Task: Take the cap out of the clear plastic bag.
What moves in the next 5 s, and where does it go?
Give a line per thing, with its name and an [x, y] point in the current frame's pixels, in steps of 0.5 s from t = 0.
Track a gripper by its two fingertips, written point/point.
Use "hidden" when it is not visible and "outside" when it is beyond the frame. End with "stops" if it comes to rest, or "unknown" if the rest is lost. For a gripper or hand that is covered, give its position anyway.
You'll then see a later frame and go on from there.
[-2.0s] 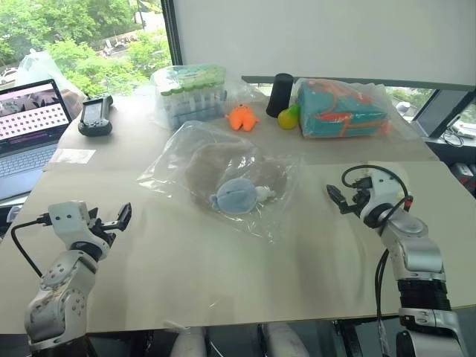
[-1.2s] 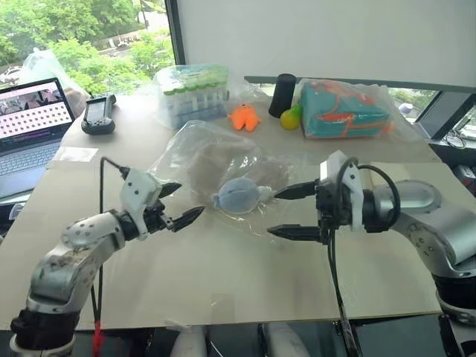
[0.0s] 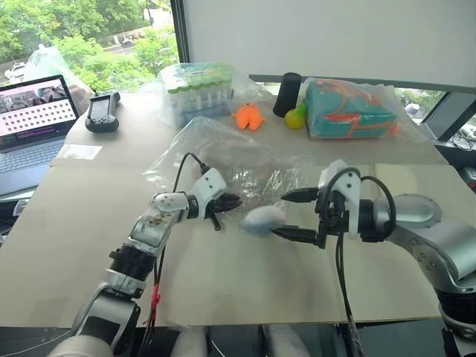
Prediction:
blue and white plush toy: [264, 219] [265, 234] [265, 234] [265, 234] [265, 233] [251, 227] [177, 198] [104, 169] [59, 152] hidden [61, 171]
left gripper: [239, 197]/[242, 202] [242, 189]/[247, 199] [255, 205]/[266, 228] [263, 214]/[276, 245] [260, 217]/[271, 245] [245, 221]/[251, 232] [171, 190]/[181, 197] [97, 160]/[110, 163] [55, 139]/[81, 140] [87, 122]/[117, 125] [139, 118]/[166, 131]
right gripper: [271, 231]/[280, 198] [271, 227]/[285, 199] [281, 226]/[295, 199] [289, 228]/[303, 202] [289, 228]/[304, 202] [288, 229]/[303, 202] [284, 230]/[298, 203] [279, 231]/[293, 205] [274, 232]/[288, 207] [274, 233]/[288, 207] [282, 229]/[297, 206]

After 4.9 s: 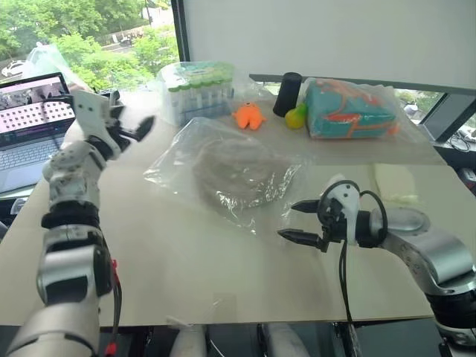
blue and white plush toy: [62, 170] [60, 173] [59, 174] [64, 176] [71, 176] [76, 176] [71, 173] stops
clear plastic bag: [231, 173] [229, 174] [228, 174] [228, 176] [234, 170] [237, 170] [225, 175] [215, 183] [212, 188] stops
beige cap: [243, 173] [241, 174] [239, 174] [240, 176] [245, 169] [249, 168] [239, 177] [227, 184] [222, 186] stops
left gripper: [124, 106]/[155, 116] [196, 166]/[210, 193] [228, 199]/[232, 231] [231, 191]/[235, 221] [233, 176]/[239, 201] [239, 187]/[241, 192] [217, 190]/[217, 194] [196, 201]/[196, 205] [181, 196]/[180, 209] [155, 173]/[166, 197] [156, 165]/[174, 195]
right gripper: [277, 231]/[290, 207] [303, 221]/[322, 202] [316, 214]/[338, 197] [316, 211]/[340, 194] [315, 208]/[339, 191] [312, 208]/[336, 191] [309, 207]/[333, 188] [309, 206]/[333, 188] [304, 207]/[327, 190] [298, 208]/[319, 190] [296, 208]/[316, 188]

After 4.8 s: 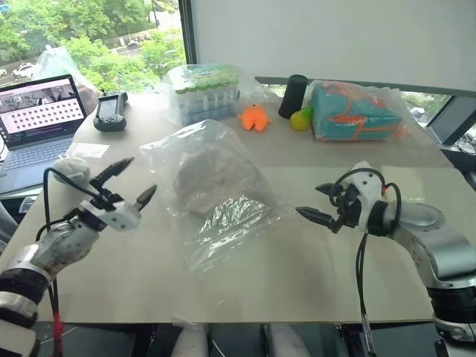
blue and white plush toy: [71, 171] [66, 173] [62, 174] stops
clear plastic bag: [214, 188] [211, 189] [208, 190] [208, 190] [208, 188] [209, 184] [211, 176] stops
left gripper: [135, 157]/[157, 184] [188, 178]/[201, 211] [233, 200]/[237, 237] [234, 217]/[236, 253] [228, 220]/[229, 238] [226, 213]/[226, 218] [226, 183]/[227, 187] [226, 164]/[228, 168] [231, 165]/[233, 169] [228, 160]/[232, 169] [225, 153]/[234, 174]
right gripper: [295, 208]/[315, 188] [297, 208]/[317, 189] [299, 207]/[320, 189] [302, 206]/[324, 188] [302, 206]/[323, 188] [300, 206]/[322, 188] [278, 207]/[298, 184] [246, 214]/[259, 181] [242, 213]/[249, 182] [248, 216]/[251, 186] [246, 217]/[249, 187]

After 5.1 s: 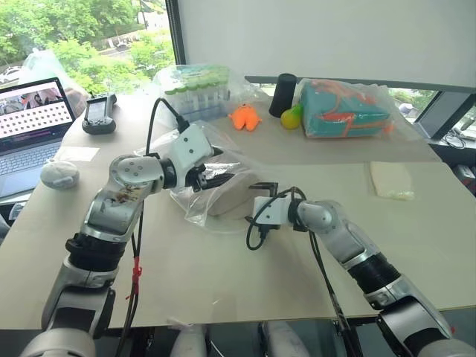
beige cap: [225, 184] [225, 184] [225, 183] [225, 181] [224, 177] [224, 175] [223, 174] [230, 187] stops
left gripper: [224, 151]/[235, 175] [228, 183]/[234, 200] [229, 175]/[232, 183] [230, 162]/[231, 166] [231, 155]/[232, 159] [228, 163]/[230, 167] [225, 176]/[226, 180] stops
right gripper: [245, 217]/[248, 187] [245, 215]/[251, 186] [246, 213]/[251, 184] [249, 209]/[254, 180] [245, 194]/[246, 180] [241, 190]/[241, 182] [241, 196]/[241, 184] [252, 191]/[256, 182] [255, 218]/[258, 209] [254, 223]/[259, 200] [252, 224]/[260, 192]

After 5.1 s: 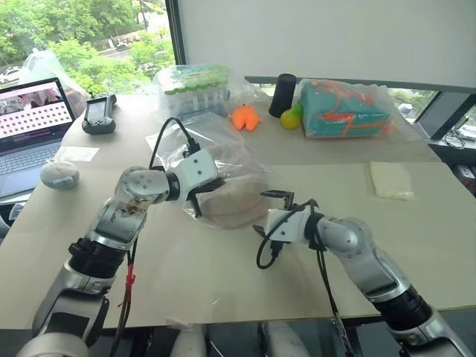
clear plastic bag: [216, 170] [216, 170] [216, 170] [215, 169] [213, 168] [214, 173] [216, 181] [224, 192] stops
beige cap: [231, 190] [230, 189] [229, 187] [235, 192] [247, 203] [272, 156] [301, 90] [275, 171] [270, 189] stops
left gripper: [225, 179]/[226, 183] [224, 179]/[226, 183] [224, 179]/[225, 183] [223, 180]/[225, 183] [222, 180]/[223, 184] [221, 193]/[223, 197] [221, 209]/[222, 213] [214, 230]/[214, 233] [213, 223]/[211, 251] [198, 225]/[202, 266] [107, 186]/[137, 196]
right gripper: [252, 225]/[260, 193] [248, 215]/[251, 196] [243, 206]/[243, 199] [252, 202]/[252, 198] [271, 199]/[273, 194] [302, 158]/[305, 153] [338, 103]/[340, 97] [293, 191]/[293, 187] [281, 228]/[287, 206] [299, 239]/[308, 208] [323, 186]/[349, 171]

